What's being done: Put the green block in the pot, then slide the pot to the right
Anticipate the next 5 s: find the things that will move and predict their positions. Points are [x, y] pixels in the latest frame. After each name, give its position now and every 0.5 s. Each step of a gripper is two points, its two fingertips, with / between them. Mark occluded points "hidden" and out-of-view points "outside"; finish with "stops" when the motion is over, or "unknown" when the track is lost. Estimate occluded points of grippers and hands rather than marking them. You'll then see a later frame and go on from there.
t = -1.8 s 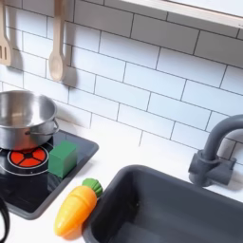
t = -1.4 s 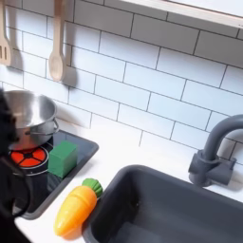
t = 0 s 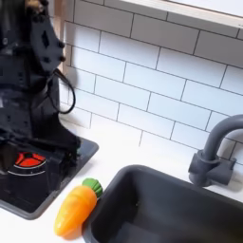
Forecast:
green block: [63, 159] [63, 159] [63, 159] [63, 159] [63, 159] [63, 159] [63, 159] [64, 160] [64, 160] [56, 160] [49, 161]
black robot gripper: [5, 172]/[54, 189] [14, 155]/[58, 172] [23, 139]/[63, 155] [32, 139]/[69, 153] [39, 143]/[74, 155] [46, 149]/[80, 160] [48, 154]/[82, 166] [49, 159]/[81, 170] [50, 163]/[80, 174] [42, 164]/[70, 174] [35, 164]/[61, 175]

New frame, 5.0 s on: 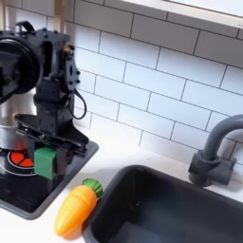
green block: [49, 161] [40, 143] [31, 125] [21, 104] [14, 91] [11, 94] [22, 118] [28, 121] [30, 122] [32, 127] [33, 133]
steel pot: [23, 120] [23, 120] [23, 120] [23, 120] [23, 120] [23, 120] [23, 120] [23, 120] [23, 120] [26, 127] [29, 134]
black robot gripper: [35, 164]/[61, 175] [27, 147]/[54, 157] [19, 128]/[45, 137] [9, 106]/[35, 115] [3, 93]/[27, 100] [1, 92]/[24, 100] [0, 95]/[23, 105] [0, 108]/[22, 118] [0, 117]/[21, 127] [4, 124]/[30, 135] [9, 131]/[39, 142]

